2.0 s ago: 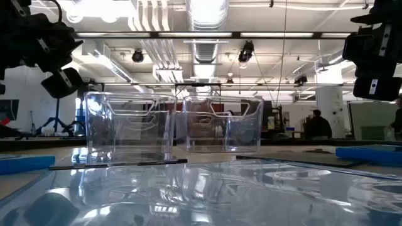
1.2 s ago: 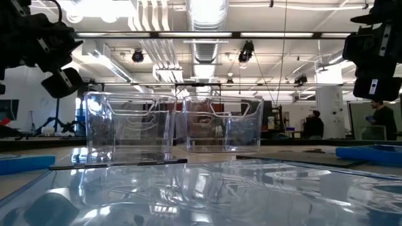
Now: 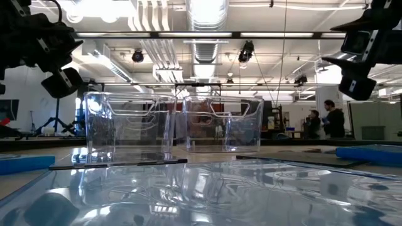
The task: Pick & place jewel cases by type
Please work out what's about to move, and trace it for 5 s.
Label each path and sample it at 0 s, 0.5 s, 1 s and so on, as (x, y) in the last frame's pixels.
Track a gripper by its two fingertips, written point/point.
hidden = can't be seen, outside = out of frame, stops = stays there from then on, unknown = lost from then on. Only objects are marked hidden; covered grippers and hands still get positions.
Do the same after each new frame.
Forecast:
blue Blu-ray case: (204, 198) (204, 198) (204, 198) (204, 198) (204, 198) (203, 198) (200, 198) (183, 197) (160, 196) (170, 190) (196, 176)
robot's left gripper: (79, 51)/(76, 43) (84, 54)/(80, 46) (107, 51)/(106, 45) (103, 44)/(102, 37) (66, 10)/outside outside outside (15, 118)/outside (72, 113)/(64, 107) (95, 192)/(79, 192) (194, 123)/(199, 117)
robot's right gripper: (329, 32)/(321, 58) (316, 27)/(312, 50) (288, 38)/(291, 58) (270, 77)/(286, 95) (276, 119)/(295, 141) (312, 128)/(320, 153) outside/(370, 123) (343, 176)/(311, 194) (284, 88)/(277, 121) (296, 80)/(286, 121) (300, 117)/(318, 142)

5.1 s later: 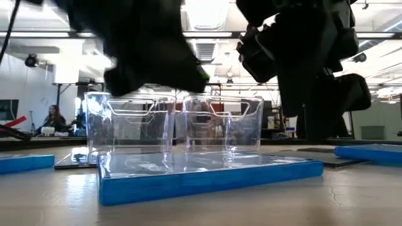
blue Blu-ray case: (201, 173) (200, 174) (204, 172) (216, 168) (223, 168) (230, 168) (235, 170) (238, 178) (240, 185) (243, 189) (251, 179)
slim black CD jewel case: (119, 160) (119, 160) (111, 159) (94, 158) stops
blue Blu-ray case: (24, 164) (24, 164) (20, 163) (12, 161) stops
robot's left gripper: (201, 88)/(206, 81) (148, 137)/(149, 135) (164, 154)/(166, 150) (193, 92)/(197, 82) (119, 160)/(119, 159) (151, 164)/(158, 156) (168, 150)/(176, 138) (220, 60)/(226, 42) (197, 118)/(203, 111) (177, 166)/(182, 162) (173, 164)/(181, 160)
robot's right gripper: (287, 117)/(309, 141) (259, 100)/(281, 134) (244, 143)/(263, 158) (247, 112)/(268, 128) (277, 154)/(304, 167) (272, 158)/(300, 172) (292, 166)/(317, 181) (331, 177)/(344, 193) (393, 125)/(391, 162) (388, 93)/(371, 155) outside/(393, 183)

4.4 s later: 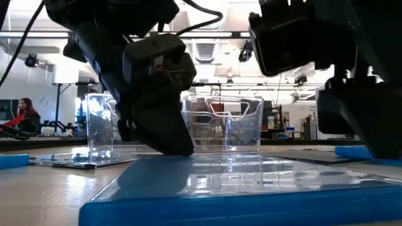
blue Blu-ray case: (242, 191) (250, 181) (257, 170) (263, 167) (269, 166) (281, 150) (300, 93) (236, 89) (205, 94) (216, 90) (217, 89)
robot's left gripper: (184, 161)/(188, 156) (166, 169)/(174, 166) (189, 140)/(195, 136) (170, 146)/(176, 145) (178, 156)/(185, 153) (199, 118)/(206, 110) (233, 19)/outside (243, 39)/(250, 19) (186, 116)/(192, 103) (186, 161)/(194, 151) (189, 159)/(196, 151)
robot's right gripper: outside/(384, 154) outside (315, 170)/(340, 199) (321, 164)/(351, 186) (309, 160)/(343, 183) (335, 167)/(355, 187) (320, 161)/(327, 174) (293, 150)/(302, 162) (266, 72)/(276, 99) (240, 41)/(257, 76) outside/(252, 40)

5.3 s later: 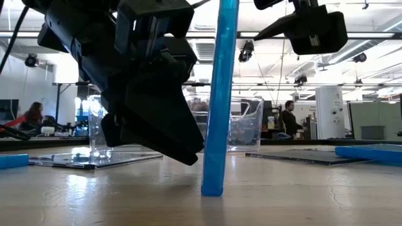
blue Blu-ray case: (220, 89) (241, 93) (266, 91) (276, 72) (234, 65) (229, 94) (223, 123) (219, 129) (215, 129) stops
robot's left gripper: (192, 158)/(199, 149) (198, 154)/(205, 145) (187, 161)/(194, 153) (156, 95)/(161, 82) (125, 57)/(133, 47) (114, 45)/(120, 37) (95, 65)/(101, 59) (95, 61)/(101, 54) stops
robot's right gripper: outside/(255, 39) outside/(256, 35) (258, 36)/(280, 68) (283, 41)/(285, 44) (240, 57)/(242, 58) (213, 75)/(220, 80) (231, 75)/(239, 77) (234, 108)/(246, 113) (223, 102)/(236, 109) (227, 108)/(240, 115) (244, 104)/(239, 102)

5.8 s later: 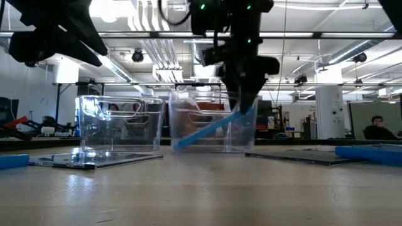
blue Blu-ray case: (212, 128) (209, 128) (207, 127) (206, 129) (206, 129) (203, 129) (200, 129) (197, 129) (191, 130) (182, 131) (172, 131)
clear plastic bin: (120, 126) (120, 126) (120, 126) (120, 126) (120, 126) (120, 126) (120, 126) (120, 126) (117, 126) (112, 126) (107, 126)
clear plastic bin: (213, 122) (210, 123) (206, 124) (205, 124) (205, 124) (204, 125) (202, 126) (199, 126) (192, 126) (183, 126) (173, 126)
robot's right gripper: (243, 115)/(234, 111) (229, 118)/(221, 109) (223, 109)/(221, 107) (221, 89)/(222, 90) (227, 107)/(218, 103) (233, 124)/(223, 115) (219, 118)/(215, 111) (209, 93)/(212, 94) (197, 98)/(212, 103) (204, 117)/(220, 121) (205, 113)/(215, 120)

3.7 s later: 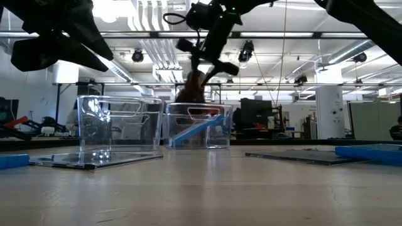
blue Blu-ray case: (197, 130) (187, 130) (178, 131) (168, 131) (168, 131) (169, 131) (175, 106) (197, 53) (327, 109) (374, 142) (371, 143)
clear plastic bin: (120, 126) (115, 126) (110, 126) (106, 126) (101, 127) (97, 127) (79, 126) (44, 124) stops
clear plastic bin: (198, 126) (188, 126) (179, 126) (170, 126) (169, 126) (169, 126) (178, 104) (207, 47) (226, 70) (209, 104) (214, 124)
slim black CD jewel case: (95, 160) (95, 160) (95, 160) (95, 161) (95, 161) (95, 161) (90, 163) (78, 165) stops
blue Blu-ray case: (373, 154) (373, 154) (373, 154) (373, 154) (373, 154) (373, 154) (373, 154) (373, 154) (382, 155) stops
robot's left gripper: (107, 67)/(113, 59) (107, 67)/(113, 59) (107, 67)/(112, 59) (105, 68)/(110, 60) (102, 71)/(107, 64) (104, 69)/(110, 62) (100, 72)/(105, 65) (102, 67)/(107, 59) (107, 55)/(112, 46) (108, 52)/(114, 43) (112, 57)/(116, 50)
robot's right gripper: (190, 84)/(198, 87) (196, 105)/(213, 110) (210, 121)/(224, 126) (197, 106)/(204, 112) (206, 100)/(218, 102) (200, 108)/(217, 112) (216, 138)/(218, 138) (247, 24)/(247, 24) (241, 44)/(241, 44) (238, 101)/(239, 101) (227, 74)/(232, 72)

